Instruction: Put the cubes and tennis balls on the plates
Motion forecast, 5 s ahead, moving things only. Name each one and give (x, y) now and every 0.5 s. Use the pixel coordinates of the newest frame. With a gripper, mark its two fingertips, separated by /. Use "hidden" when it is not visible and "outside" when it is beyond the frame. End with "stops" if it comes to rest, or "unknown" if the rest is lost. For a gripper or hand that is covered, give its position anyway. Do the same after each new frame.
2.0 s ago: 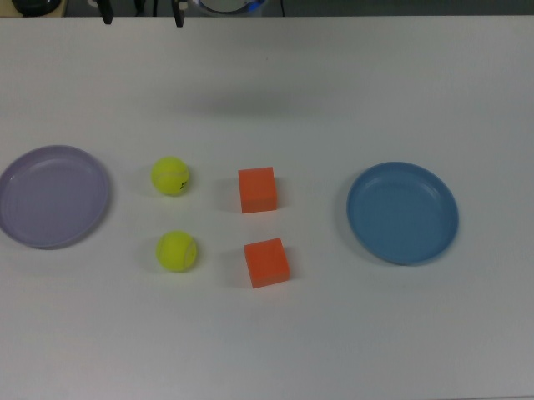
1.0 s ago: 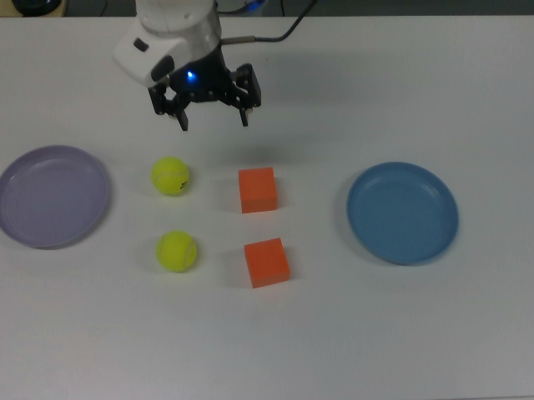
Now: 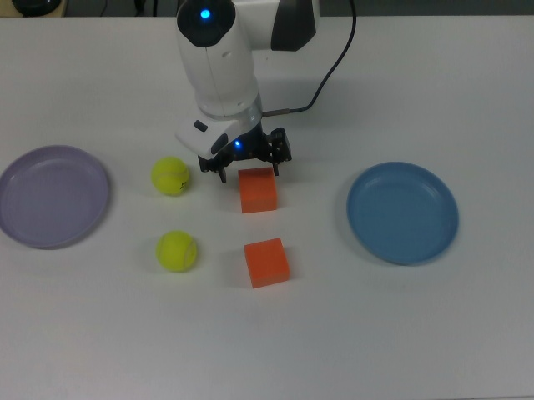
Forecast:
orange cube: (258, 190) (258, 190) (260, 193) (324, 187) (381, 188) (401, 202) (403, 208) stops
gripper: (229, 179)/(277, 173) (236, 187)/(283, 181) (246, 193)/(279, 188) (297, 193)/(332, 184) (370, 188)/(403, 177) (390, 206)/(421, 196) (382, 208)/(434, 197) (307, 218)/(363, 208) (247, 234)/(302, 224) (244, 251)/(295, 240) (247, 268)/(291, 257)

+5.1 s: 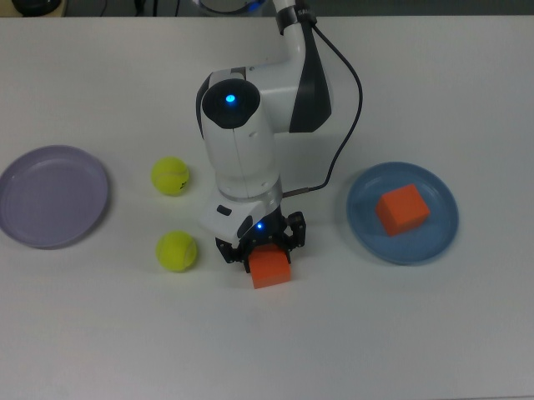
orange cube: (269, 264) (328, 226) (403, 182) (397, 185) (402, 189) stops
yellow tennis ball: (170, 176) (170, 176) (170, 176) (170, 176) (170, 176) (170, 176) (170, 176) (170, 176) (170, 176) (161, 176) (129, 178)
gripper: (251, 269)/(289, 260) (315, 228)/(354, 219) (382, 184)/(418, 177) (380, 191)/(414, 184) (384, 193)/(420, 186) (377, 148)/(438, 139) (192, 123)/(253, 129) (144, 136)/(195, 144) (148, 161)/(194, 169) (153, 172)/(193, 178) (113, 170)/(146, 179)

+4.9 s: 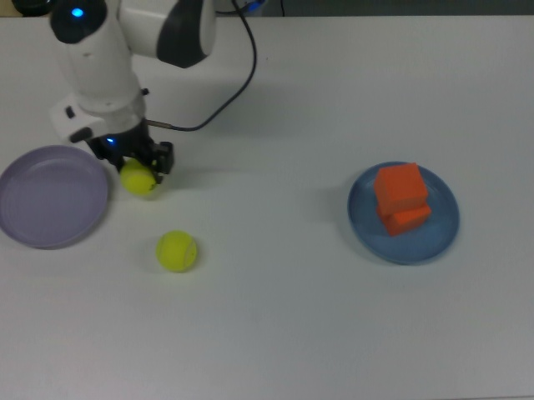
yellow tennis ball: (139, 177) (63, 183) (69, 202) (77, 208) stops
yellow tennis ball: (177, 251) (177, 251) (177, 251) (177, 251) (178, 251) (179, 252) (139, 244) (23, 199) (26, 202) (19, 198) (31, 198)
gripper: (126, 172)/(159, 180) (55, 177)/(85, 189) (57, 193)/(90, 207) (63, 195)/(111, 208) (148, 231)/(196, 236) (162, 250)/(206, 254) (125, 245)/(162, 251) (17, 196)/(46, 210) (19, 198)/(45, 213) (9, 188)/(42, 205) (34, 132)/(83, 144)

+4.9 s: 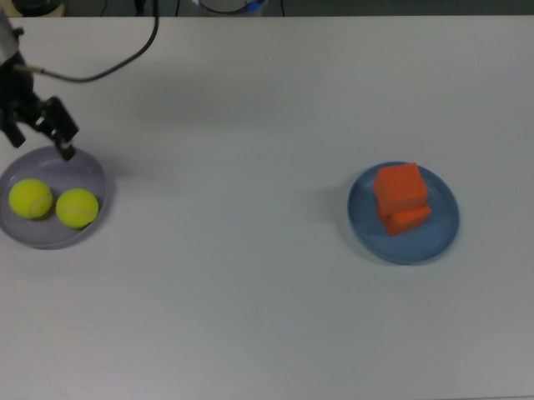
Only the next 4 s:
gripper: (23, 147)/(69, 160) (95, 88)/(152, 95) (140, 55)/(203, 61) (142, 47)/(205, 53) (142, 38)/(205, 44) (144, 38)/(208, 44) stops

